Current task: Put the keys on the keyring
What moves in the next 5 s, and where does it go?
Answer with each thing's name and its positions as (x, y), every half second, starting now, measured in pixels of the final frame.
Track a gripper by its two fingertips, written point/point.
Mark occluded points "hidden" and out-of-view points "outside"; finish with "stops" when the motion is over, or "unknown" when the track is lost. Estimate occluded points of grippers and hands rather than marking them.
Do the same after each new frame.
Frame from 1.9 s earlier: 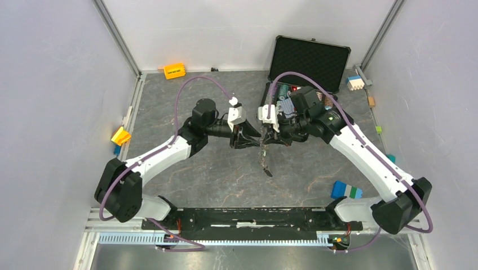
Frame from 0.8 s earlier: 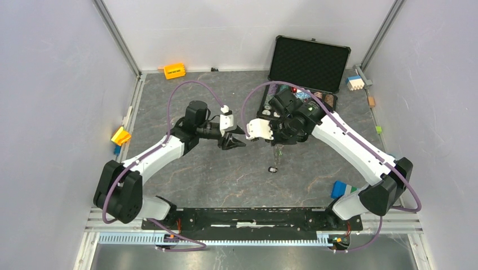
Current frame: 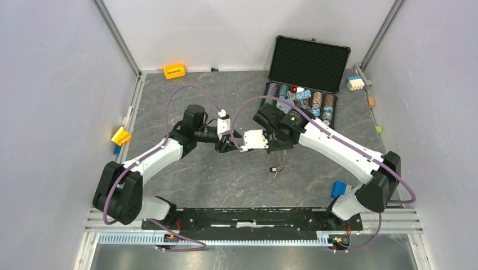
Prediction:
metal keyring with tagged keys: (279, 160) (267, 166) (266, 166) (266, 166) (265, 166) (265, 166) (265, 165) (263, 164) stops
robot's left gripper: (242, 138)/(242, 147) (247, 138)/(246, 145) (261, 145)/(260, 151) (264, 147)/(263, 153) (265, 146)/(264, 153) (266, 146)/(265, 153) (267, 146)/(266, 152) (267, 148)/(266, 154) (265, 148)/(265, 153) stops
robot's right gripper: (286, 142)/(286, 142) (274, 150)/(274, 150) (268, 152)/(268, 152) (269, 151)/(269, 151) (270, 152)/(270, 152) (271, 151)/(271, 151) (271, 151)/(271, 151) (268, 150)/(268, 150) stops

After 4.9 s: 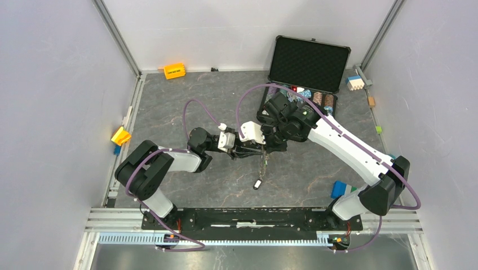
metal keyring with tagged keys: (261, 167) (261, 167) (261, 166) (261, 165) (260, 163) (260, 157) stops
robot's left gripper: (263, 149)/(263, 152) (264, 149)/(264, 151) (265, 150)/(265, 150) (265, 152)/(265, 152) (263, 146)/(263, 146) (260, 139)/(260, 139) stops
robot's right gripper: (267, 151)/(267, 151) (267, 152)/(267, 152) (267, 152)/(267, 152) (267, 152)/(267, 152) (268, 149)/(268, 146) (272, 151)/(271, 140) (265, 148)/(264, 139) (263, 144)/(263, 144) stops

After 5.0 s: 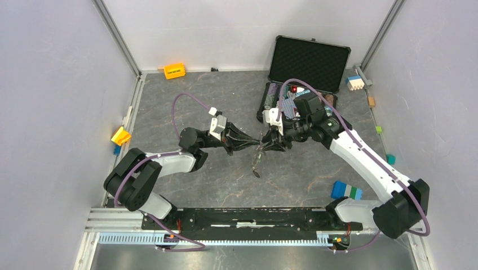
robot's left gripper: (260, 142)/(260, 142) (260, 142)/(260, 142) (260, 141)/(260, 141) (260, 141)/(260, 141) (257, 134)/(257, 141) (255, 132)/(255, 145) (258, 136)/(257, 145) (260, 140)/(259, 148) (260, 143)/(260, 146) stops
robot's right gripper: (262, 148)/(262, 142) (263, 148)/(262, 139) (261, 147)/(261, 141) (261, 143)/(261, 143) (264, 139)/(264, 139) (263, 141)/(263, 141) (264, 143)/(264, 143) (262, 145)/(262, 145) stops

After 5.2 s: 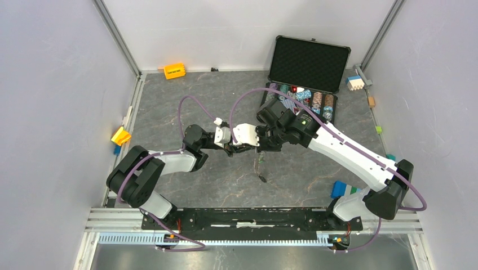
robot's right gripper: (262, 146)/(262, 146) (262, 147)/(262, 147) (262, 146)/(262, 146) (269, 144)/(269, 134) (264, 154)/(263, 141) (262, 147)/(262, 147) (260, 150)/(260, 150) (260, 153)/(259, 147) (263, 149)/(262, 142) (262, 150)/(261, 145) (261, 148)/(261, 146)

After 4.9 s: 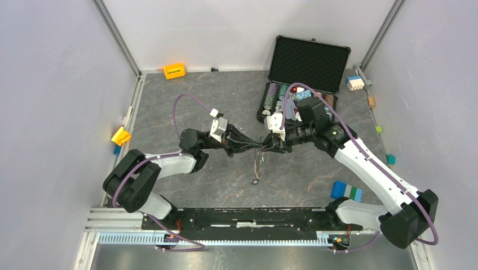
robot's right gripper: (261, 149)/(260, 145) (261, 146)/(261, 146) (262, 148)/(262, 148) (262, 146)/(262, 146) (267, 143)/(267, 143) (263, 144)/(263, 144) (262, 146)/(262, 146) (262, 146)/(262, 146) (262, 145)/(262, 145) (270, 144)/(270, 137) (267, 150)/(266, 139)

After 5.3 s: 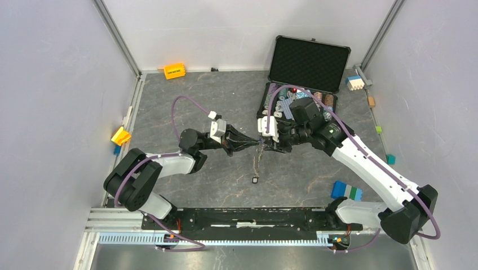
robot's left gripper: (259, 142)/(259, 142) (259, 140)/(259, 140) (259, 138)/(259, 138) (259, 136)/(259, 136) (259, 136)/(259, 136) (259, 139)/(259, 139) (259, 140)/(259, 140) (260, 141)/(260, 141) (255, 130)/(256, 141) (254, 133)/(254, 140) (256, 138)/(256, 141)
robot's right gripper: (264, 148)/(264, 143) (263, 145)/(263, 145) (261, 144)/(261, 144) (258, 145)/(258, 144) (265, 142)/(266, 134) (262, 142)/(262, 136) (259, 144)/(259, 141) stops

